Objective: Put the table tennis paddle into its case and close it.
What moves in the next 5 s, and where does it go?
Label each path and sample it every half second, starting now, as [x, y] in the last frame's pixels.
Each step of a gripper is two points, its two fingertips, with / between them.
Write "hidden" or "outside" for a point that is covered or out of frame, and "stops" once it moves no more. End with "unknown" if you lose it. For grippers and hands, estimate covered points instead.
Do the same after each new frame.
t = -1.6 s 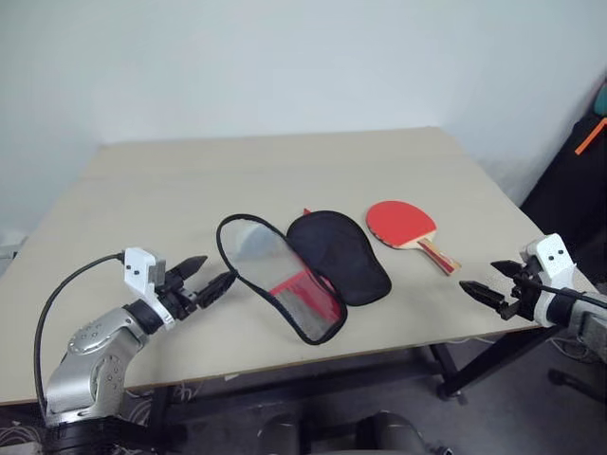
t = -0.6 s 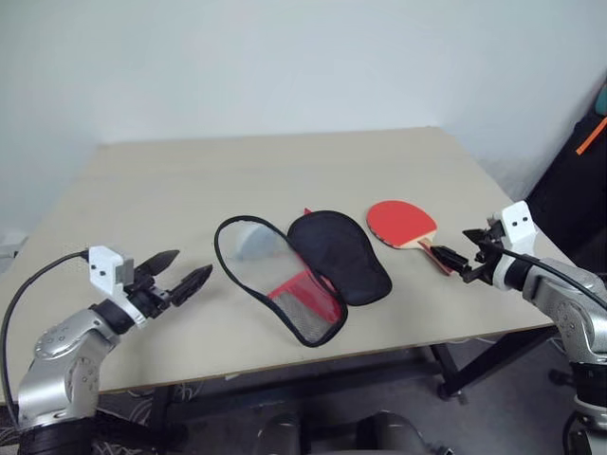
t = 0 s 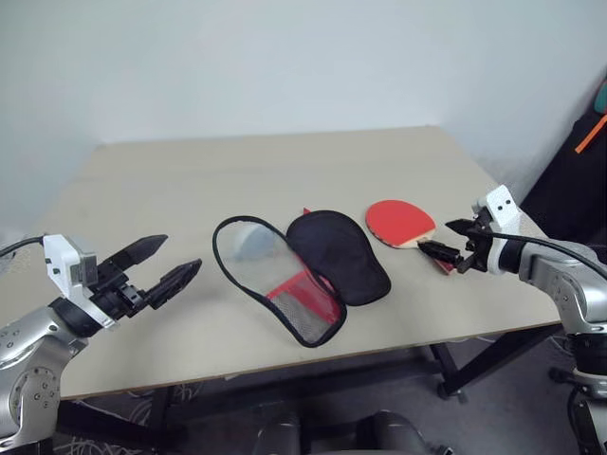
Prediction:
red table tennis paddle: [407, 230] [403, 229] [399, 227] [375, 208] [350, 188] [319, 205] [319, 241] stops
red and black paddle case: [303, 272] [299, 273] [296, 274] [291, 275] stops
blue and white plush zipper charm: [256, 240] [252, 241] [249, 242] [244, 244] stops
left gripper: [169, 236]/[202, 260] [187, 230]/[215, 261] [203, 225]/[227, 262] [207, 226]/[230, 263] [211, 228]/[234, 265] [213, 230]/[236, 267] [213, 231]/[236, 268] [213, 230]/[236, 268] [213, 230]/[236, 268] [221, 255]/[237, 281] [228, 280]/[238, 293]
right gripper: [445, 224]/[417, 244] [444, 224]/[417, 242] [438, 227]/[414, 243] [410, 216]/[390, 228] [381, 204]/[366, 213] [345, 226]/[335, 232] [343, 260]/[334, 264] [345, 262]/[335, 267] [341, 259]/[329, 268] [364, 240]/[347, 254] [386, 222]/[366, 241]

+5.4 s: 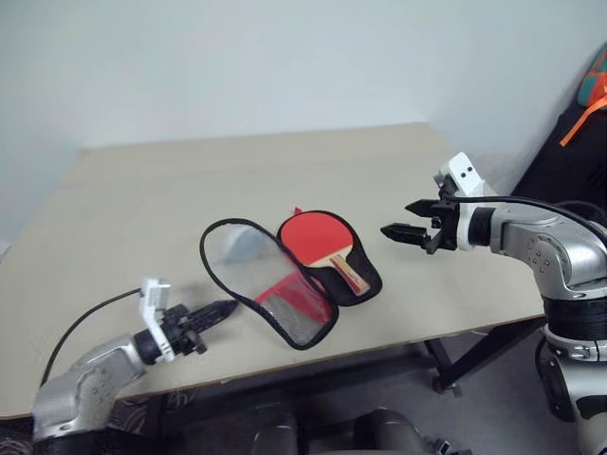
red table tennis paddle: [322, 246] [324, 246] [327, 246] [332, 246] [336, 246] [340, 247] [339, 247] [337, 254] [332, 282] [339, 302] [338, 306]
red and black paddle case: [291, 275] [320, 262] [334, 257] [338, 257] [342, 257] [347, 257] [346, 258] [343, 266] [335, 298] [344, 321] [342, 327]
blue and white plush zipper charm: [245, 244] [249, 240] [254, 238] [259, 237] [264, 236] [269, 235] [269, 236] [268, 238] [268, 246] [271, 266] [271, 268]
left gripper: [234, 300]/[238, 303] [322, 266]/[326, 269] [343, 264]/[347, 268] [332, 295]/[335, 300] [346, 285]/[349, 290] [352, 280]/[355, 285] [346, 283]/[349, 288] [338, 294]/[341, 298] [322, 326]/[324, 331] [334, 355]/[335, 360] [321, 350]/[324, 357]
right gripper: [404, 208]/[380, 229] [418, 195]/[392, 217] [421, 199]/[400, 227] [398, 227]/[390, 264] [390, 230]/[379, 268] [385, 227]/[373, 263] [382, 223]/[368, 259] [379, 219]/[364, 255] [374, 216]/[359, 252] [366, 223]/[351, 258] [359, 227]/[346, 259]

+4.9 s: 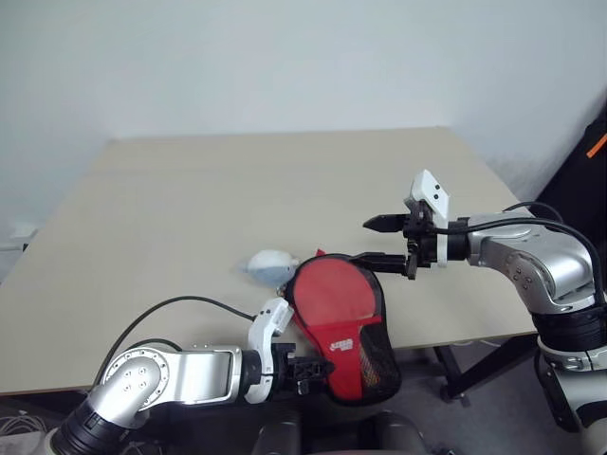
blue and white plush zipper charm: [271, 268] [268, 269] [265, 269] [266, 267] [267, 266] [267, 265] [266, 260] [270, 242] [291, 231] [318, 222] [335, 242]
left gripper: [333, 364]/[334, 369] [271, 296]/[285, 310] [227, 244]/[251, 266] [239, 253]/[264, 274] [252, 260]/[274, 281] [266, 270]/[274, 277] [268, 267]/[272, 271] [272, 250]/[276, 253] [292, 238]/[295, 241] [319, 229]/[322, 232] [327, 244]/[329, 248]
right gripper: [362, 226]/[347, 260] [348, 234]/[339, 254] [330, 246]/[328, 250] [321, 266]/[319, 270] [313, 279]/[311, 283] [309, 280]/[307, 284] [307, 282]/[305, 285] [305, 283]/[303, 287] stops

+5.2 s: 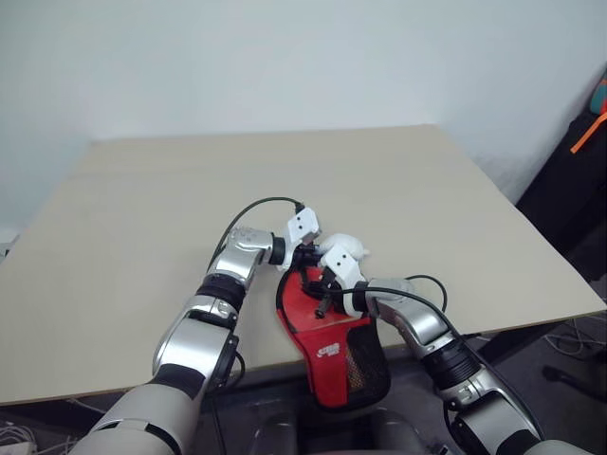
blue and white plush zipper charm: [341, 250] [335, 259] [331, 263] [331, 263] [331, 263] [324, 263] [316, 265] [314, 261] [332, 252] [373, 252] [399, 283]
left gripper: [331, 250]/[332, 255] [328, 243]/[324, 278] [263, 225]/[265, 261] [301, 278]/[302, 288] [321, 288]/[321, 292] [326, 290]/[326, 294] [324, 293]/[324, 297] [324, 295]/[324, 299] [326, 297]/[326, 300] [329, 299]/[329, 303] [332, 300]/[332, 304]
right gripper: [303, 286]/[302, 290] [301, 288]/[300, 292] [302, 289]/[300, 293] [347, 283]/[344, 293] [362, 249]/[349, 274] [350, 238]/[332, 266] [335, 246]/[316, 273] [329, 250]/[315, 267] [344, 249]/[337, 255] [385, 251]/[380, 256] [412, 280]/[407, 287]

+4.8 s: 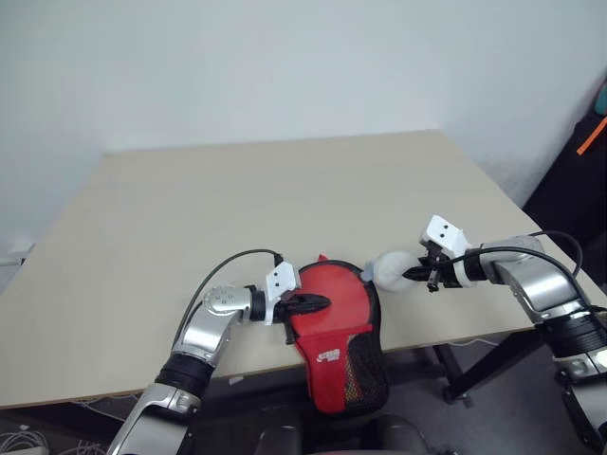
red table tennis paddle: [334, 316] [336, 316] [335, 323] [334, 330] [334, 330] [338, 331] [341, 332] [344, 334] [345, 334] [341, 332] [334, 333]
red and black paddle case: [337, 337] [338, 337] [334, 345] [331, 354] [331, 354] [335, 356] [338, 358] [340, 359] [341, 358] [338, 358] [331, 358]
blue and white plush zipper charm: [395, 271] [405, 301] [409, 343] [413, 385] [408, 390] [391, 401] [387, 413] [389, 447] [379, 447] hidden hidden
left gripper: [331, 300]/[331, 304] [333, 300]/[333, 304] [334, 301]/[334, 305] [336, 301]/[336, 305] [337, 302]/[337, 306] [344, 305]/[344, 309] [348, 308]/[348, 311] [350, 309]/[350, 312] [354, 307]/[354, 310] [351, 299]/[351, 303] [336, 285]/[343, 310]
right gripper: [407, 270]/[402, 275] [419, 295]/[415, 306] [424, 335]/[422, 348] [429, 374]/[429, 391] [425, 379]/[424, 395] [410, 390]/[407, 405] [405, 402]/[402, 417] [401, 431]/[401, 453] [391, 429]/[393, 452] [387, 334]/[406, 344] [373, 279]/[364, 302]

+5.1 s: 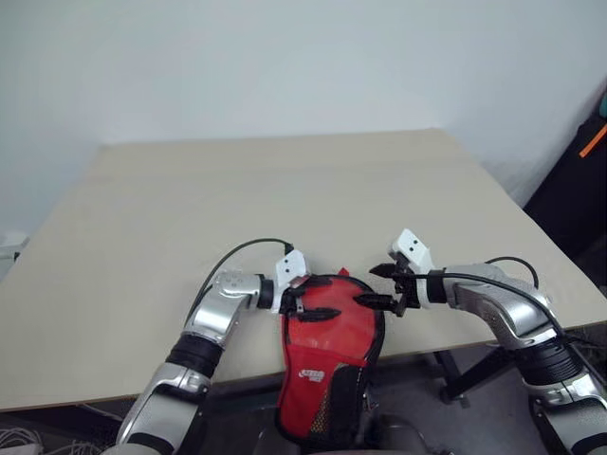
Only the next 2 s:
red table tennis paddle: [333, 333] [333, 333] [341, 308] [355, 267] [361, 253]
red and black paddle case: [330, 358] [330, 358] [339, 329] [352, 278] [357, 260]
blue and white plush zipper charm: hidden [360, 427] [371, 398] [375, 356] [372, 313]
left gripper: [333, 282]/[341, 312] [296, 251]/[314, 281] [282, 253]/[303, 281] [277, 258]/[300, 283] [274, 262]/[297, 286]
right gripper: [369, 271]/[353, 299] [361, 282]/[349, 296] [370, 267]/[365, 273] [388, 240]/[382, 247] [394, 228]/[390, 233]

